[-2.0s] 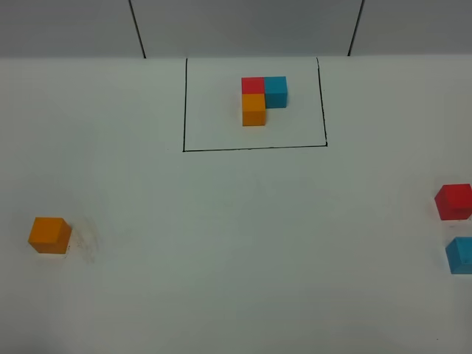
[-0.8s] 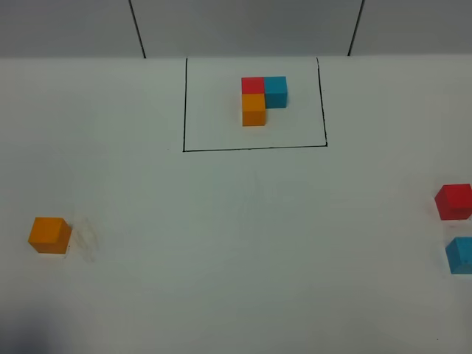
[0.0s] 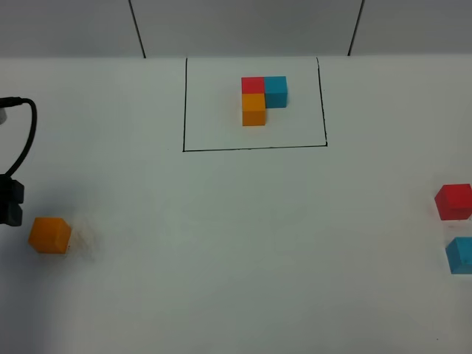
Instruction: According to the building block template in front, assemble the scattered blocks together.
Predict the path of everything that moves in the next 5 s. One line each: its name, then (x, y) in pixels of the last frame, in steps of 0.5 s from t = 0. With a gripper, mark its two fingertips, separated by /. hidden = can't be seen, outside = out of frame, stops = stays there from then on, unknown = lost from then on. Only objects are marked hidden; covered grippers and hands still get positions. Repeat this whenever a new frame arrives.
orange block: (50, 235) (50, 235) (50, 235) (50, 231) (96, 219) (214, 204) (240, 241) (244, 249) stops
left gripper: (16, 223)/(0, 230) (52, 221)/(0, 227) (69, 228)/(13, 235) (71, 235)/(24, 239) (109, 228)/(78, 234) (217, 221)/(201, 237) (246, 251)/(233, 275) (250, 257)/(236, 282) (237, 238)/(218, 256) (197, 206)/(173, 224) outside

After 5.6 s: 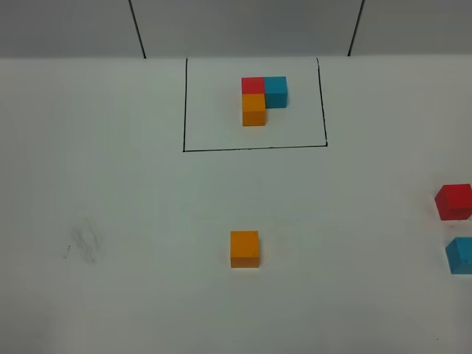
red block: (454, 202) (454, 202) (454, 202) (454, 202) (454, 202) (454, 202) (454, 202) (454, 202) (454, 202) (456, 201) (422, 170)
right gripper: outside outside outside outside outside outside outside (449, 189)/(471, 188) (432, 204)/(471, 202) (440, 211)/(471, 208) (406, 178)/(441, 177)

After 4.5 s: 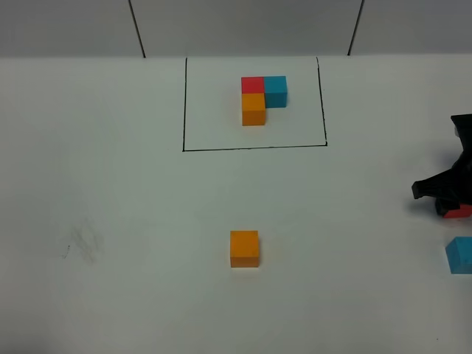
red block: (456, 201) (417, 169) (321, 170) (260, 189) (248, 206) (244, 215) hidden hidden (243, 221) stops
right gripper: (440, 211)/(471, 209) (401, 177)/(436, 177) (305, 179)/(338, 178) (243, 198)/(277, 197) (231, 215)/(265, 214) (227, 226)/(261, 225) (227, 230)/(261, 229) (221, 229)/(266, 227) (225, 201)/(290, 197) (278, 158)/(332, 151) (343, 185)/(384, 181)

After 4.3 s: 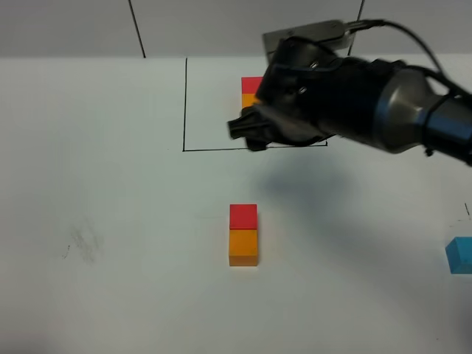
blue block: (464, 255) (464, 255) (464, 255) (464, 255) (464, 255) (464, 255) (465, 255) (460, 248) (416, 235) (353, 220) (295, 209)
right gripper: (255, 148)/(313, 140) (320, 175)/(366, 170) (385, 203)/(418, 201) (449, 231)/(470, 231) (449, 243)/(471, 243) (441, 254)/(471, 254) (444, 259)/(471, 259) (444, 256)/(471, 251) (403, 245)/(430, 244) (345, 233)/(364, 243) (291, 223)/(304, 242)

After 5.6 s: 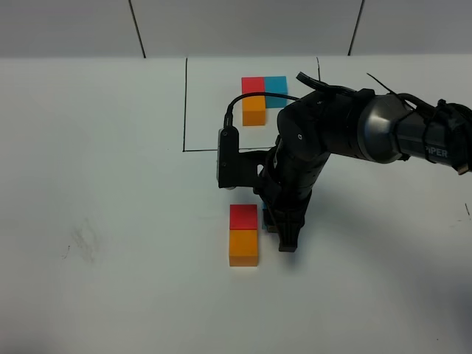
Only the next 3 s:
blue block: (277, 212) (275, 223) (274, 222) stops
right gripper: (273, 227)/(287, 247) (273, 236)/(286, 255) (329, 205)/(343, 225) (385, 175)/(400, 196) (441, 144)/(457, 166) outside outside

